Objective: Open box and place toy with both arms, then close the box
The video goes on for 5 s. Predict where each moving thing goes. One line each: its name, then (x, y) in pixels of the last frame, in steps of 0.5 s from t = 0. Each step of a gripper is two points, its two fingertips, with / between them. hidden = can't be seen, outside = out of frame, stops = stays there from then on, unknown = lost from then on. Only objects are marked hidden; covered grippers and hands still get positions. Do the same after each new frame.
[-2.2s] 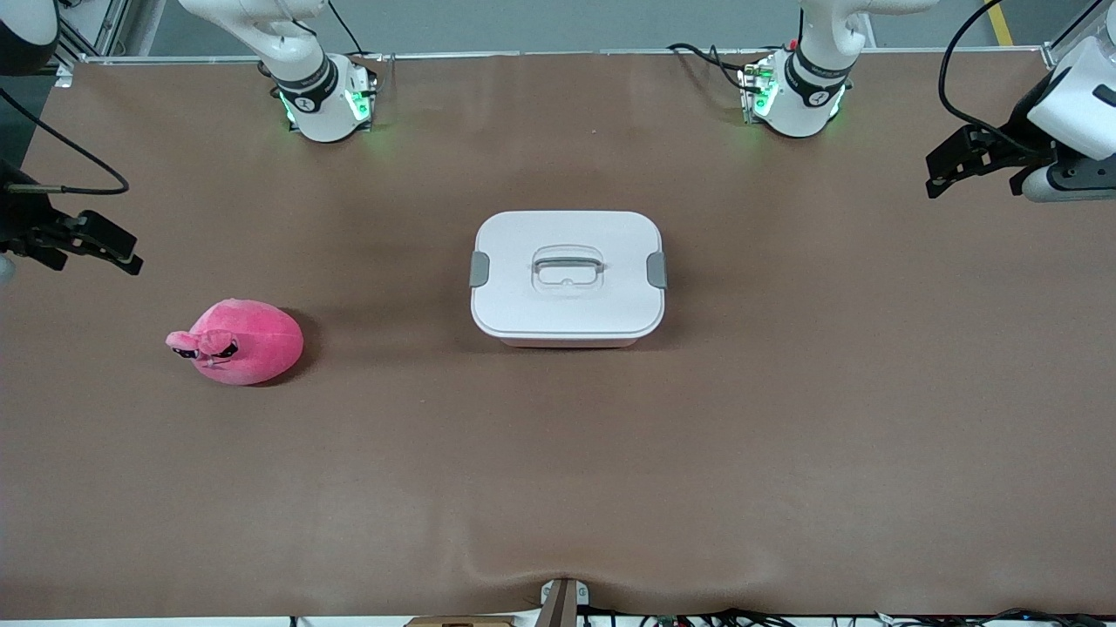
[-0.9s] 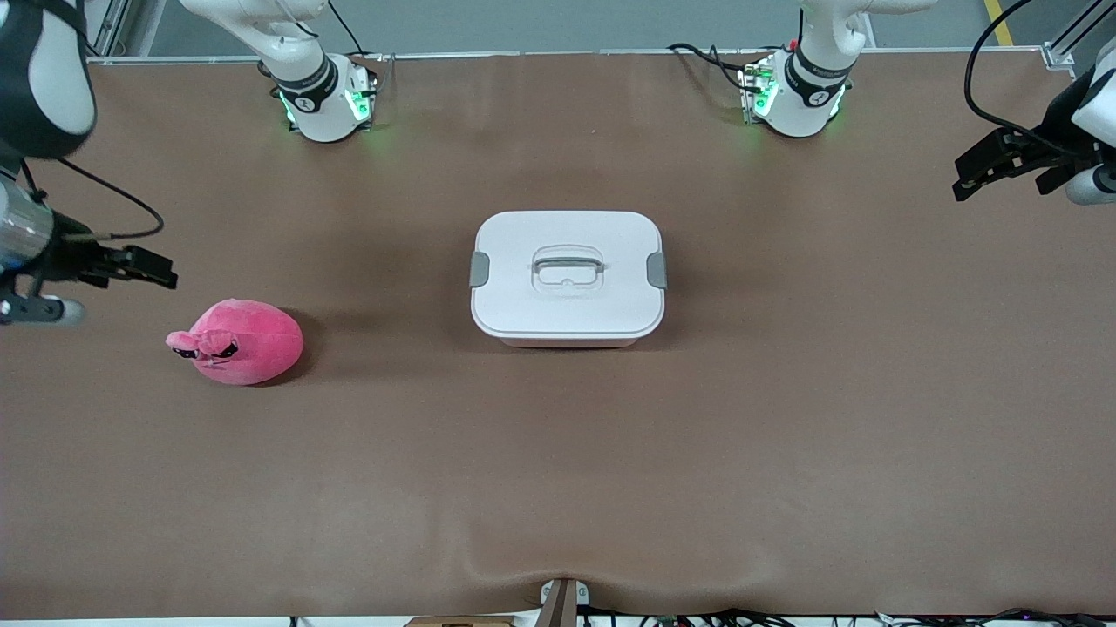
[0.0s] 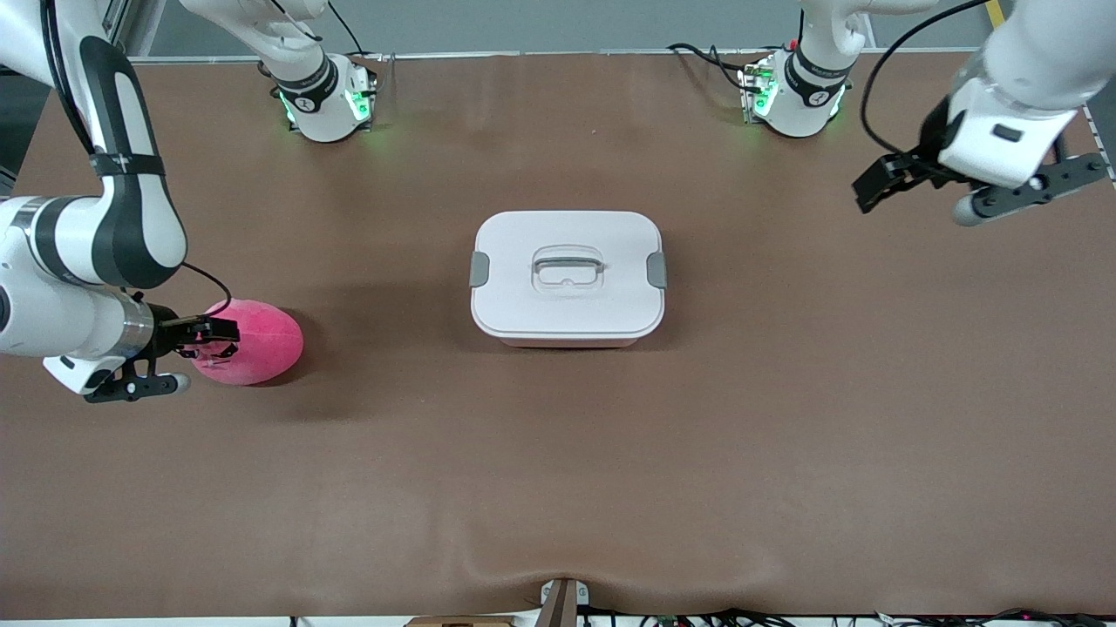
pink plush toy: (239, 341) (241, 341) (243, 340) (236, 337) (223, 333) (245, 326) (301, 314) (353, 286) (377, 269) (356, 278) (356, 284)
robot's left gripper: (864, 208)/(930, 185) (787, 222)/(840, 192) (709, 238)/(747, 203) (647, 239)/(670, 203) (613, 241)/(626, 203) (585, 253)/(588, 216) (574, 261)/(572, 227) (564, 264)/(561, 232) (564, 267)/(562, 237) (565, 268)/(563, 245) (564, 263)/(564, 259)
robot's right gripper: (182, 342)/(234, 335) (197, 341)/(232, 337) (215, 340)/(223, 339) (207, 336)/(208, 336) (175, 321)/(177, 320) (193, 306)/(195, 305) (259, 291)/(261, 290) (322, 255)/(324, 254) (344, 239)/(346, 238) (322, 245)/(324, 243) (330, 242)/(332, 240)

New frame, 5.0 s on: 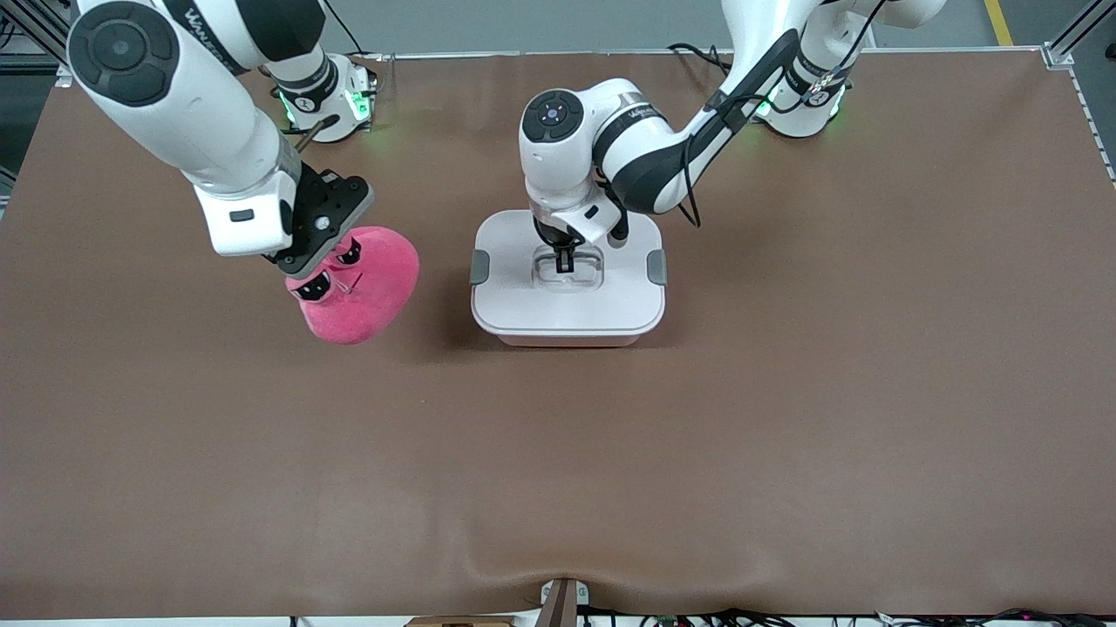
pink plush toy: (356, 284) (380, 271) (401, 272) (438, 242) (480, 239) (497, 249) (508, 247) (508, 249) (521, 256) (570, 279) (586, 286)
white box lid with grey handle: (568, 272) (568, 270) (581, 266) (631, 272) (716, 288) (780, 298) (826, 305) (846, 310) (862, 313) stops
robot's left gripper: (564, 263)/(564, 259) (564, 264)/(563, 260) (571, 254)/(571, 250) (625, 262)/(625, 258) (717, 282)/(718, 277) (796, 291)/(797, 286) (839, 302)/(841, 297) (874, 308)/(876, 303) stops
robot's right gripper: (330, 242)/(332, 240) (359, 236)/(361, 234) (368, 234)/(369, 231) (433, 193)/(434, 191) (472, 190)/(472, 188) (498, 205)/(498, 203) (507, 206)/(507, 204) (510, 209)/(509, 207) (509, 213)/(507, 207) (511, 228)/(501, 187) (476, 226)/(482, 176)

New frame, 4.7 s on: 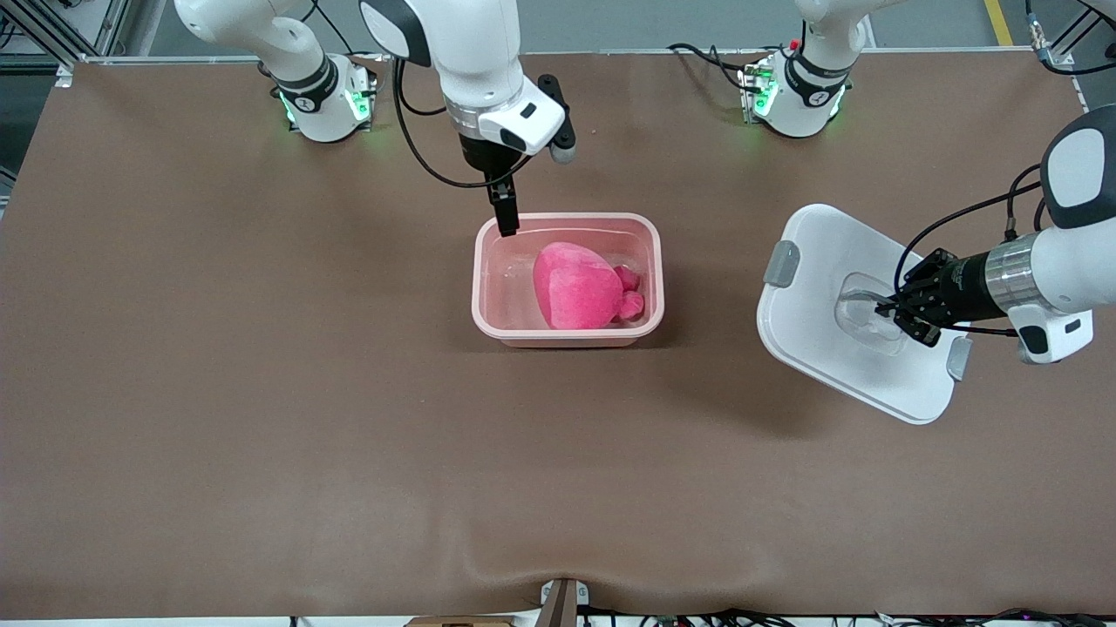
white box lid with grey handle: (863, 313) (856, 312) (823, 306) (777, 299) (713, 299) (673, 304) (635, 289) (597, 271) (577, 273) (564, 273) (562, 272)
robot's left gripper: (881, 312)/(882, 307) (875, 311)/(877, 306) (843, 306)/(844, 301) (795, 299)/(797, 295) (716, 295)/(717, 291) (669, 299)/(670, 295) (635, 284)/(636, 279) (592, 258)/(593, 254) (576, 269)/(576, 265) (562, 265)/(562, 261) (558, 263)/(558, 259)
robot's right gripper: (507, 232)/(497, 185) (460, 213)/(476, 163) (391, 229)/(436, 185) (204, 264)/(270, 233) (80, 263)/(151, 253) (59, 257)/(126, 257) (58, 258)/(126, 258) (62, 258)/(129, 258) (61, 265)/(129, 264) stops

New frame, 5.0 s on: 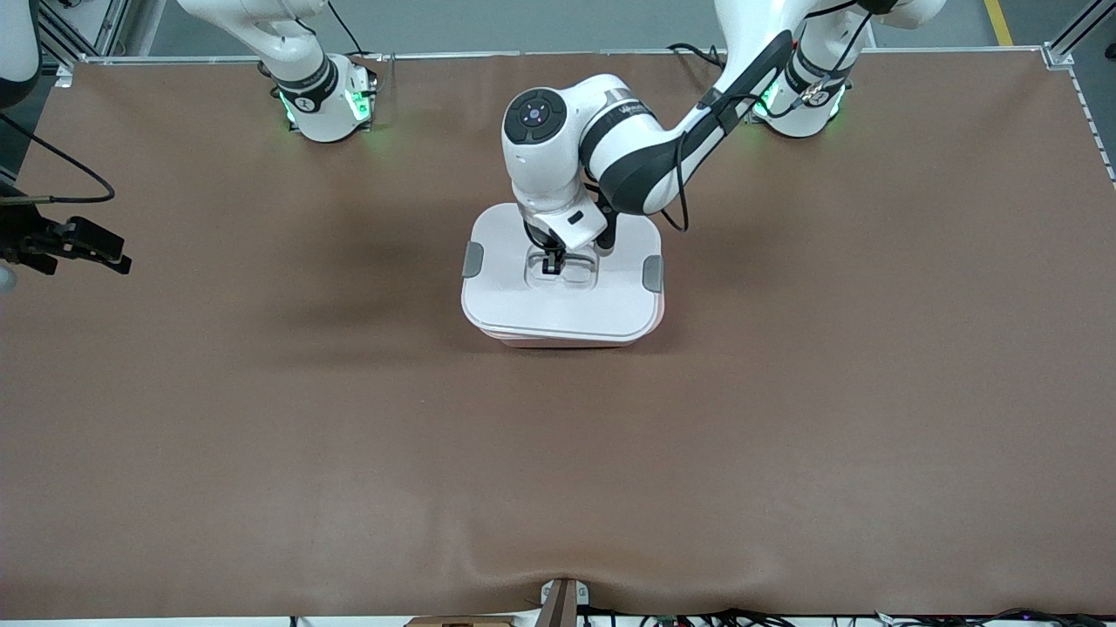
robot's left gripper: (558, 263)/(558, 259) (560, 266)/(560, 262) (561, 266)/(561, 263) (562, 267)/(562, 263) (563, 267)/(563, 263) (564, 266)/(564, 262) (572, 292)/(572, 256) (620, 315)/(629, 263) (711, 317)/(741, 266) (788, 302)/(836, 260) (839, 275)/(906, 250)

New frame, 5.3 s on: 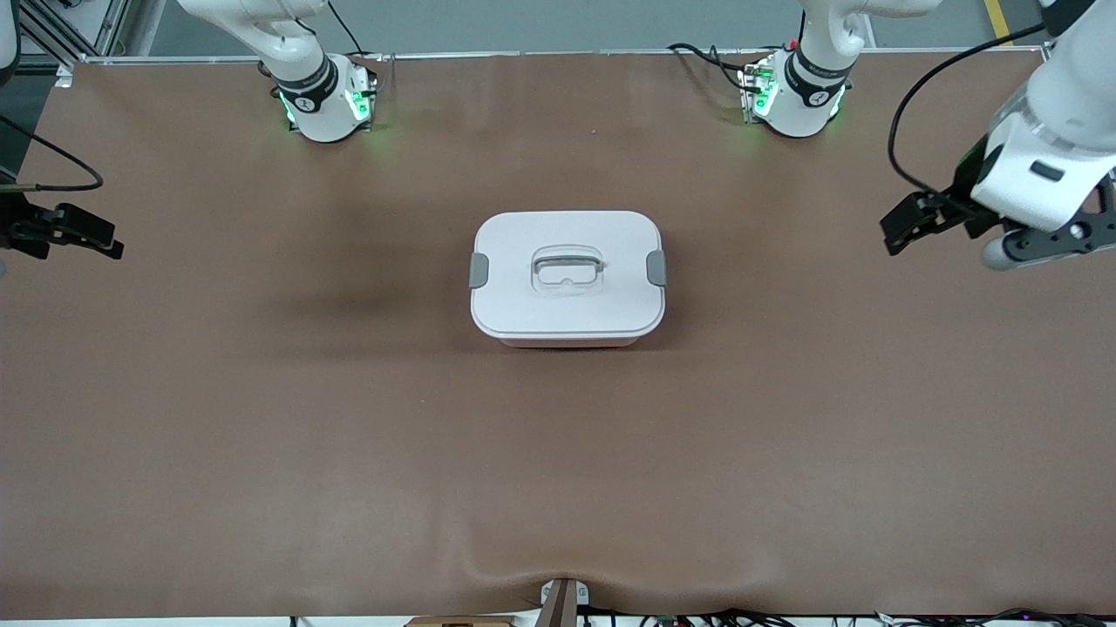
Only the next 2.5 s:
robot's left gripper: (892, 249)/(965, 233) (938, 208)/(1016, 197) (950, 203)/(1027, 191) (953, 203)/(1030, 191) (956, 203)/(1033, 191) (963, 203)/(1040, 190)

